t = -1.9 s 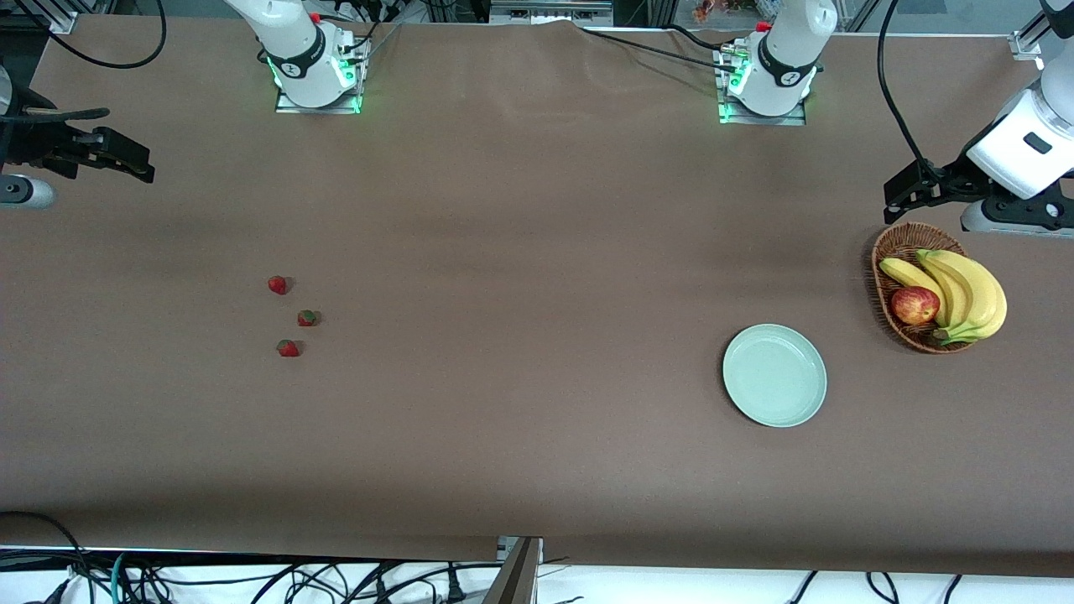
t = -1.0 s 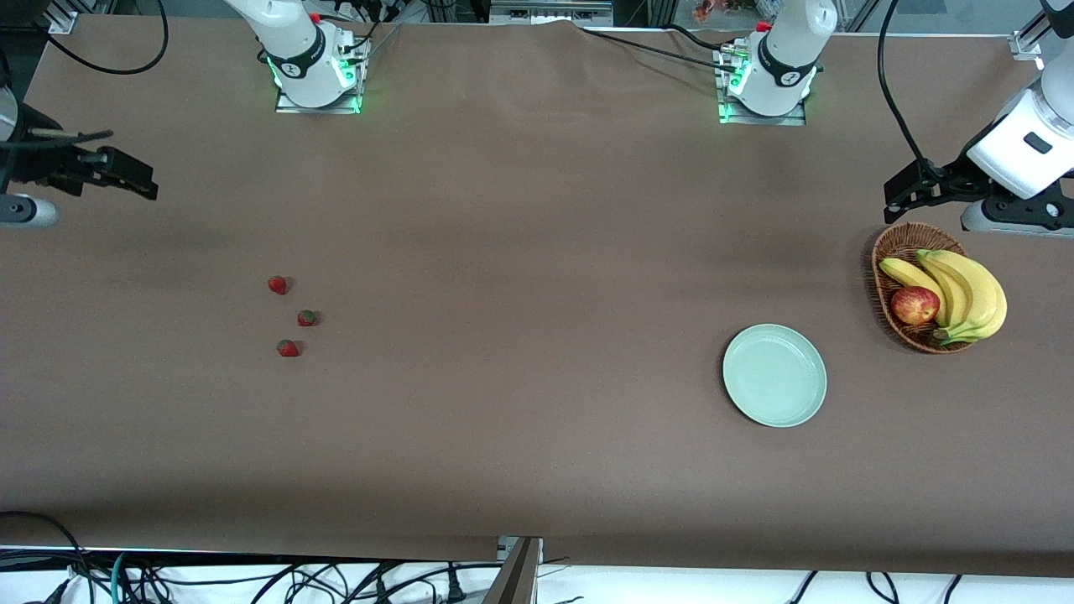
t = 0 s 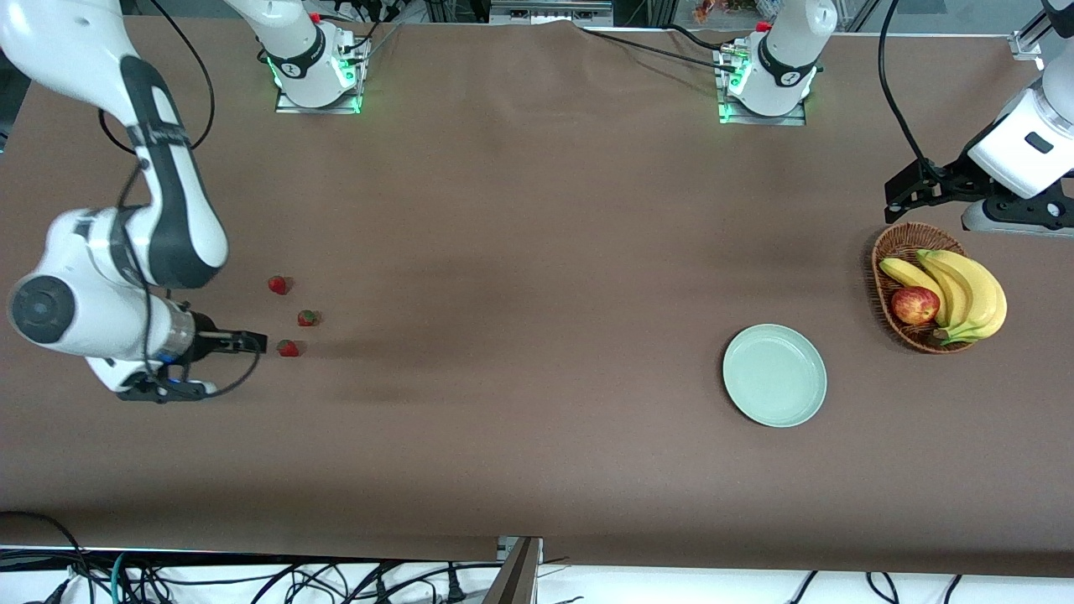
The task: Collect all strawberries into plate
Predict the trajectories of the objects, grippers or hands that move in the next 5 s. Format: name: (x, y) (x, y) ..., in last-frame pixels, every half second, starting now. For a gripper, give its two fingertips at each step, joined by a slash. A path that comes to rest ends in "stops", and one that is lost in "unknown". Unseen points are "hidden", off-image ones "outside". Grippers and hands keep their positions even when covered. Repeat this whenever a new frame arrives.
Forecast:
red strawberry: (289, 349) (289, 349) (289, 349) hidden hidden hidden hidden hidden hidden (623, 312) (623, 312)
robot's left gripper: (888, 217)/(959, 222) (889, 217)/(960, 222) (890, 216)/(960, 222) (890, 216)/(960, 222) (890, 216)/(960, 221) (890, 215)/(960, 220) (891, 214)/(961, 219) (892, 213)/(962, 218) (883, 209)/(950, 215) (827, 233)/(883, 240) (707, 311)/(755, 323)
robot's right gripper: (213, 347)/(262, 348) (264, 374)/(308, 373) (266, 367)/(310, 365) (263, 356)/(305, 353) (279, 355)/(294, 354) (315, 364)/(332, 362) (470, 337)/(485, 340) (581, 302)/(595, 306) (592, 308)/(612, 314) (496, 337)/(540, 347) (356, 347)/(405, 348)

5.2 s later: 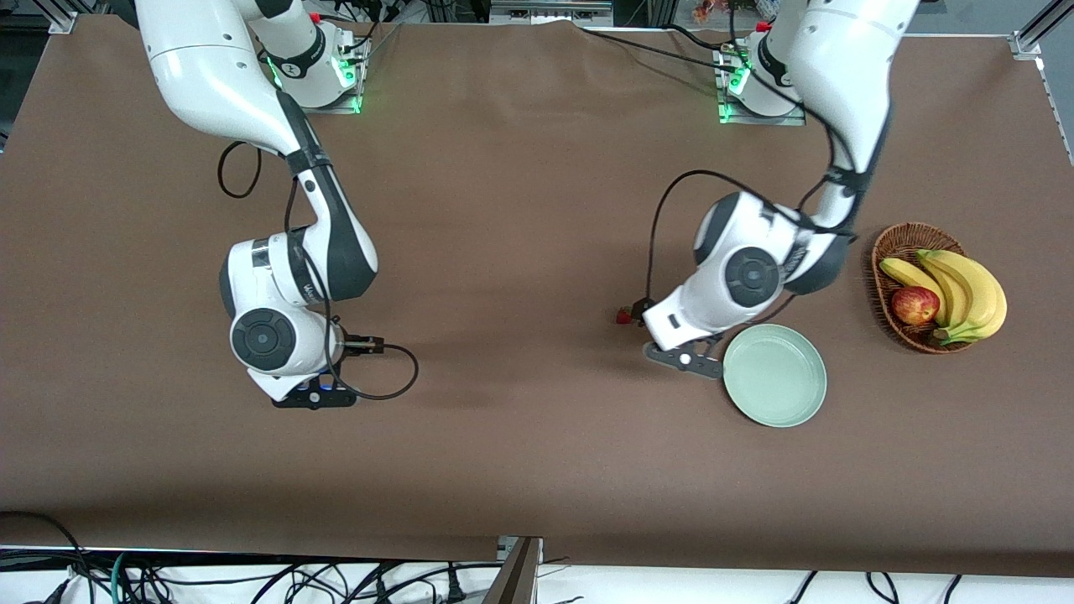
red strawberry: (623, 312) hidden hidden hidden hidden hidden hidden (802, 383) stops
red strawberry with green top: hidden hidden hidden hidden hidden hidden hidden (567, 310) (590, 312) (601, 314) (601, 314)
robot's left gripper: (641, 322)/(686, 336) (608, 310)/(650, 322) (608, 309)/(644, 318) (629, 313)/(644, 317) (719, 320)/(734, 328) (781, 332)/(794, 343) (769, 327)/(798, 352) (768, 321)/(804, 354) (757, 318)/(793, 350) (680, 310)/(724, 329) (598, 306)/(643, 304)
robot's right gripper: (318, 347)/(368, 347) (293, 338)/(340, 339) (291, 322)/(337, 323) (273, 318)/(316, 317) (292, 317)/(307, 317) (337, 329)/(352, 329) (491, 310)/(505, 316) (580, 302)/(592, 307) (572, 310)/(603, 322) (429, 325)/(476, 332) (303, 323)/(350, 321)

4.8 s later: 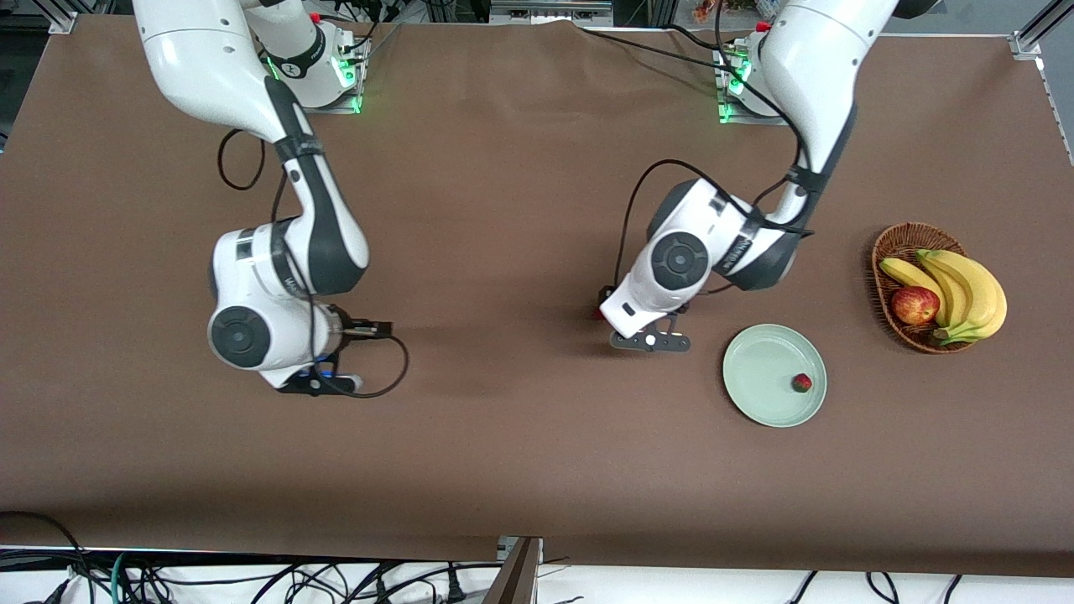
red strawberry with green top: (601, 314) hidden hidden hidden hidden hidden hidden hidden hidden hidden (777, 344)
red strawberry: hidden hidden hidden hidden hidden (316, 310) (433, 314) (554, 318) (589, 317) stops
robot's left gripper: (616, 305)/(662, 308) (586, 313)/(629, 310) (581, 313)/(618, 311) (590, 313)/(607, 312) (642, 310)/(660, 310) (730, 324)/(747, 333) (776, 342)/(789, 355) (759, 334)/(784, 361) (736, 320)/(770, 351) (678, 311)/(720, 329) (593, 308)/(637, 308)
robot's right gripper: (338, 327)/(385, 329) (262, 320)/(307, 313) (260, 305)/(302, 296) (256, 290)/(295, 280) (271, 284)/(285, 281) (302, 307)/(316, 304) (454, 313)/(469, 317) (565, 318)/(577, 324) (576, 313)/(603, 323) (495, 341)/(539, 351) (335, 329)/(387, 325)

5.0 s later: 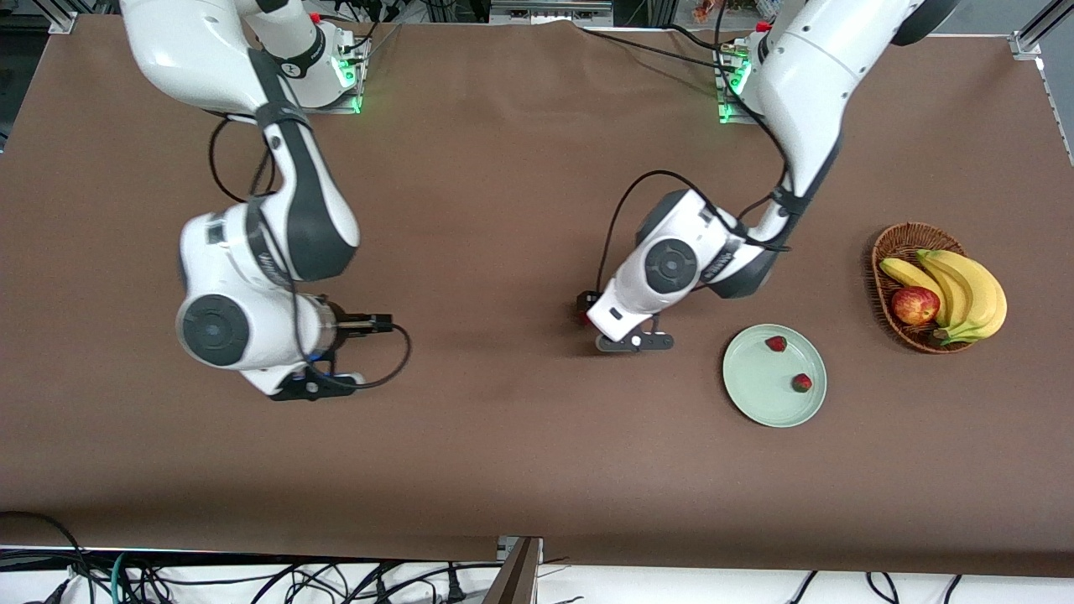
red strawberry: (584, 314) hidden hidden hidden hidden hidden hidden hidden (774, 362) stops
robot's left gripper: (589, 307)/(633, 307) (570, 312)/(613, 309) (580, 317)/(604, 316) (583, 316)/(598, 315) (628, 316)/(644, 317) (705, 327)/(721, 334) (762, 349)/(774, 362) (759, 337)/(789, 373) (816, 283)/(872, 317) (904, 252)/(981, 277) (881, 242)/(950, 248)
robot's right gripper: (327, 328)/(379, 324) (189, 283)/(250, 281) (129, 199)/(196, 198) (100, 169)/(170, 168) stops

